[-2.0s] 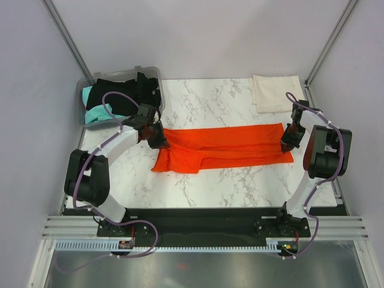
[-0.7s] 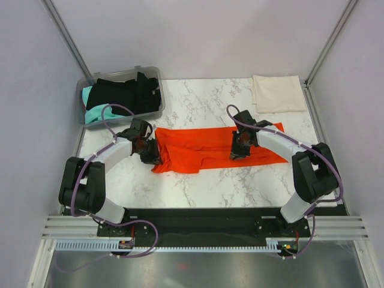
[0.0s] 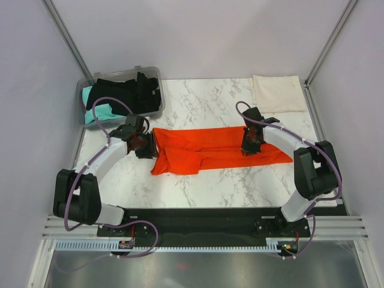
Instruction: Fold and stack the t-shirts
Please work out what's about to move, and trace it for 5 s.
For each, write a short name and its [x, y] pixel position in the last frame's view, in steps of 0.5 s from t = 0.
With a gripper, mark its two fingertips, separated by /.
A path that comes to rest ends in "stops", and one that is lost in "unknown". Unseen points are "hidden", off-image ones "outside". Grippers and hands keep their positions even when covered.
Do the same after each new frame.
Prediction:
robot's left gripper: [153, 157]/[158, 156] [162, 162]/[166, 160] [162, 163]/[166, 162] [161, 165]/[165, 163] [161, 159]/[170, 157] [166, 166]/[175, 163] [168, 167]/[176, 164] [169, 167]/[177, 164] [172, 167]/[175, 166] [175, 158]/[175, 158] [177, 141]/[177, 141]
robot's right gripper: [244, 154]/[246, 155] [249, 157]/[253, 158] [249, 159]/[255, 160] [249, 149]/[254, 151] [252, 146]/[259, 147] [215, 160]/[221, 162] [192, 170]/[198, 171] [193, 171]/[200, 173] [196, 173]/[198, 173] [199, 159]/[199, 159] [198, 149]/[198, 149]

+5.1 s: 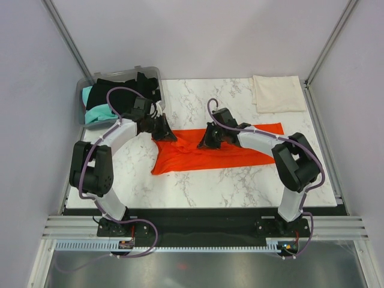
robot's left gripper: [177, 140]/[177, 140] [176, 136]/[176, 136] [176, 137]/[176, 137] [177, 139]/[177, 139] [174, 147]/[174, 147] [169, 150]/[176, 146] [168, 152]/[177, 149] [171, 148]/[174, 147] [168, 151]/[170, 150] [169, 150]/[175, 149] [175, 150]/[180, 149]
robot's right gripper: [199, 147]/[199, 147] [197, 138]/[197, 138] [200, 139]/[200, 139] [201, 143]/[201, 143] [201, 149]/[201, 149] [201, 153]/[203, 154] [199, 151]/[204, 152] [198, 150]/[203, 151] [201, 149]/[201, 149] stops

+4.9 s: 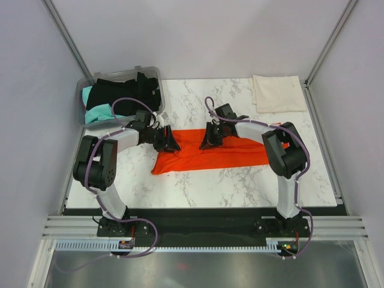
robot's left gripper: [175, 151]/[180, 149] [176, 152]/[176, 152] [172, 152]/[172, 152] [166, 158]/[173, 154] [169, 149]/[175, 144] [172, 147]/[172, 147] [165, 141]/[167, 140] [189, 143]/[193, 142] [190, 148]/[194, 147] stops
robot's right gripper: [201, 148]/[201, 148] [201, 148]/[201, 148] [200, 147]/[200, 147] [199, 152]/[203, 153] [198, 144]/[204, 147] [201, 146]/[201, 146] [201, 143]/[205, 144] [224, 149]/[235, 150] [235, 152]/[246, 153] [237, 143]/[247, 144] [245, 141]/[257, 141]

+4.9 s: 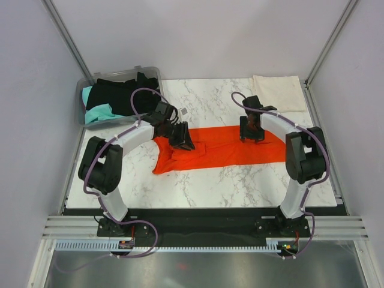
orange t-shirt: [221, 146] [221, 146] [221, 146] [220, 146] [220, 146] [220, 147] [222, 151] [223, 153] [223, 153] [228, 149] [232, 148]
robot's left gripper: [191, 149]/[194, 149] [189, 157]/[193, 156] [184, 161]/[191, 160] [161, 155]/[162, 155] [161, 164]/[161, 164] [157, 167]/[157, 167] [150, 160]/[154, 157] [171, 146]/[183, 139] [172, 155]/[185, 148] [181, 140]/[193, 133] [185, 126]/[197, 123]
robot's right gripper: [244, 141]/[255, 141] [262, 149]/[274, 151] [264, 145]/[277, 148] [233, 145]/[236, 146] [228, 150]/[228, 150] [236, 155]/[236, 155] [237, 164]/[244, 167] [232, 143]/[249, 141] [227, 158]/[239, 146] [229, 163]/[240, 151] [230, 162]/[245, 153]

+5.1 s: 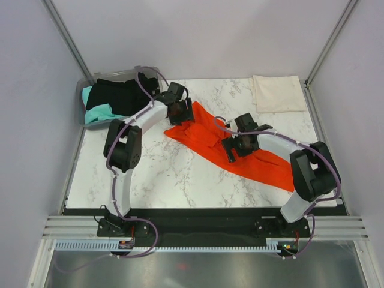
orange t-shirt: [232, 148] [232, 148] [232, 147] [230, 145] [230, 145] [230, 145] [231, 144] [230, 142] [223, 139] [211, 142] [208, 143]
robot's left gripper: [182, 124]/[194, 121] [202, 117]/[202, 117] [194, 126]/[194, 126] [191, 118]/[191, 118] [193, 111]/[195, 111] [188, 100]/[202, 97] [197, 132]/[212, 129] [196, 115]/[210, 111] [195, 103]/[207, 99] [194, 101]/[208, 98] [165, 106]/[183, 103]
robot's right gripper: [230, 160]/[245, 153] [232, 140]/[251, 135] [234, 149]/[253, 146] [236, 151]/[254, 145] [239, 154]/[257, 148] [240, 153]/[258, 147] [240, 155]/[257, 149] [235, 154]/[252, 150] [219, 148]/[237, 150] [199, 153]/[216, 157] [217, 168]/[235, 164]

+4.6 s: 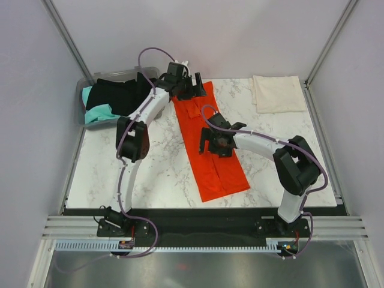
orange t-shirt: [209, 143] [208, 143] [205, 143] [201, 143] stops
robot's left gripper: [192, 98]/[206, 95] [159, 119]/[177, 116] [142, 172]/[159, 167] [143, 174]/[160, 167] [158, 191]/[171, 184] [166, 198]/[177, 193] [168, 201]/[177, 197] [173, 201]/[178, 198] [175, 200]/[175, 200] [175, 204]/[175, 204] [179, 193]/[179, 193]
robot's right gripper: [201, 153]/[219, 156] [219, 174]/[237, 169] [214, 177]/[233, 174] [192, 184]/[211, 181] [210, 172]/[228, 170] [226, 189]/[233, 189] [222, 197]/[228, 198] [219, 198]/[224, 200] [220, 199]/[222, 200] [226, 206]/[226, 206] [224, 200]/[224, 200]

